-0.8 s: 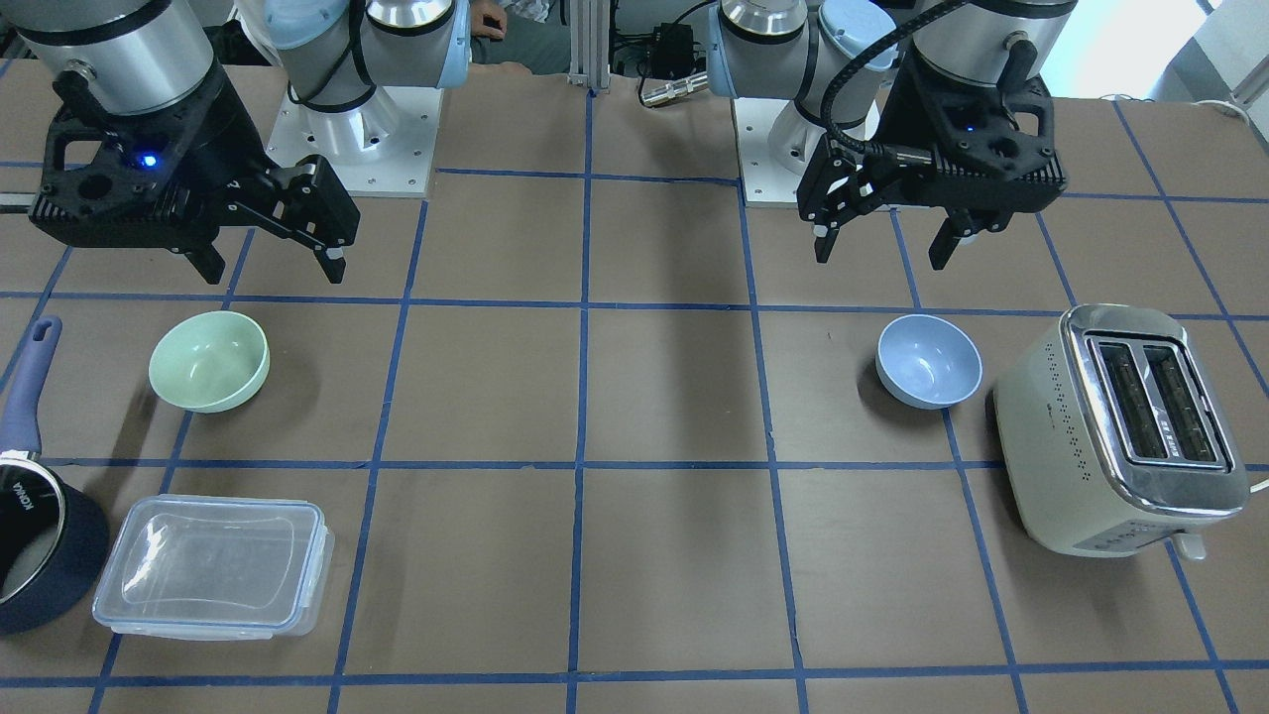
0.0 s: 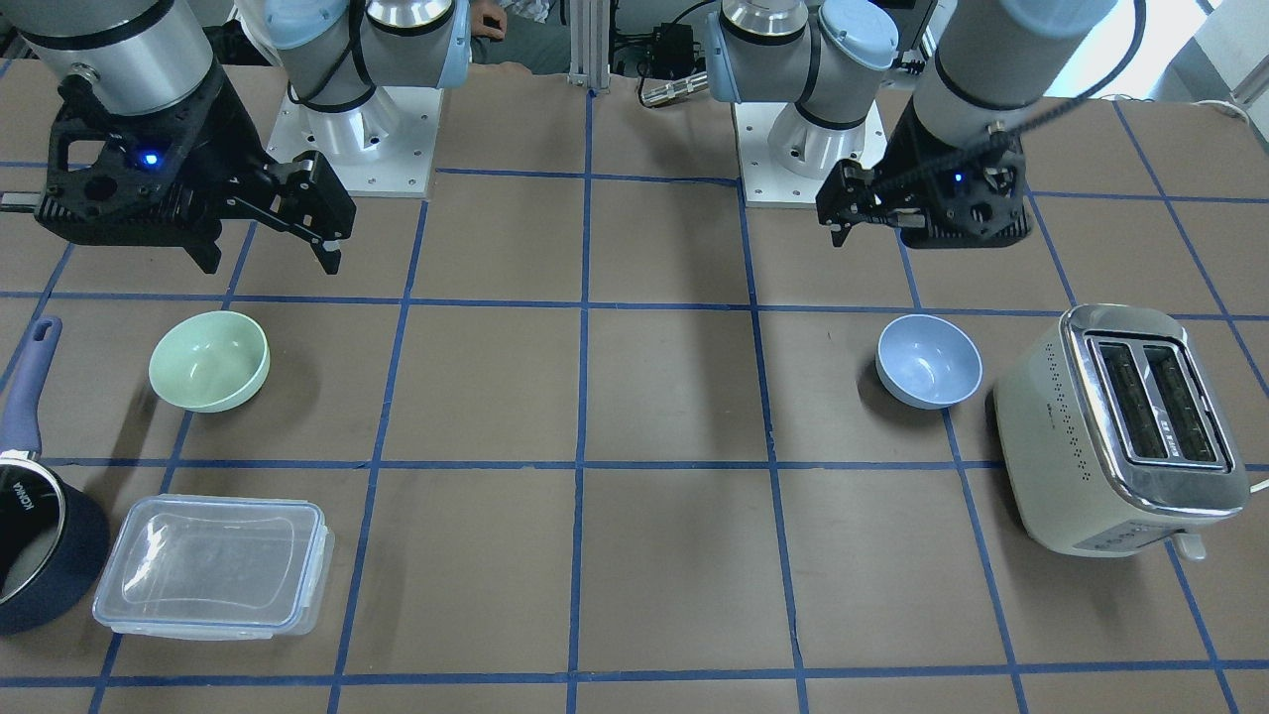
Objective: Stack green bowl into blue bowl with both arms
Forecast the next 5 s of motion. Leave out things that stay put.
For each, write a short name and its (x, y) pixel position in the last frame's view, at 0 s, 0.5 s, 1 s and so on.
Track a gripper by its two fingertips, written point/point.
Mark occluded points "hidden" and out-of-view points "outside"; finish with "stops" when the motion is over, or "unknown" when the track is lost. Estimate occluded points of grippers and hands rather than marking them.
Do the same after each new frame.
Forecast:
green bowl: (208, 361) (208, 361) (208, 361) (208, 361) (208, 361) (208, 361) (208, 361) (210, 365) (211, 369) (212, 373) (365, 406)
blue bowl: (928, 361) (928, 361) (928, 361) (928, 361) (840, 391) (744, 424) (655, 455) (637, 458) (619, 462) (601, 466) (601, 466)
robot's left gripper: (927, 238)/(838, 241) (913, 320)/(843, 328) (922, 353)/(855, 360) (910, 366)/(864, 369) (875, 379)/(872, 379) (747, 412)/(743, 412) (594, 454)/(591, 454) (560, 457)/(556, 457) (613, 461)/(567, 457) (790, 396)/(696, 386) (878, 277)/(782, 267)
robot's right gripper: (332, 265)/(222, 264) (331, 266)/(222, 264) (332, 266)/(223, 264) (330, 265)/(221, 263) (253, 266)/(146, 263) (148, 310)/(54, 317) (172, 341)/(95, 347) (190, 361)/(132, 366) (163, 367)/(157, 367) (166, 382)/(161, 383) (325, 408)/(321, 408)

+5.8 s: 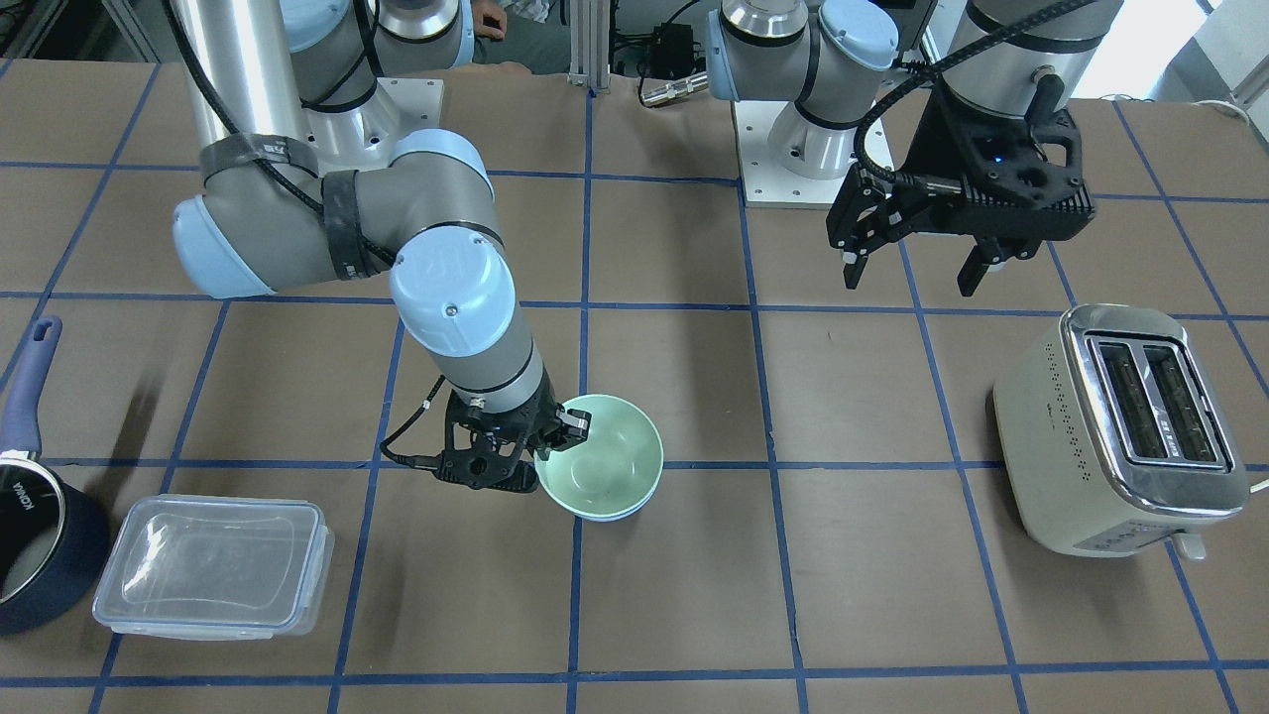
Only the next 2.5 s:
robot's right gripper: (538, 447)/(534, 447) (551, 441)/(547, 441) (550, 447)/(517, 444) (458, 400)/(369, 388) (348, 309)/(240, 301) (346, 284)/(238, 281)

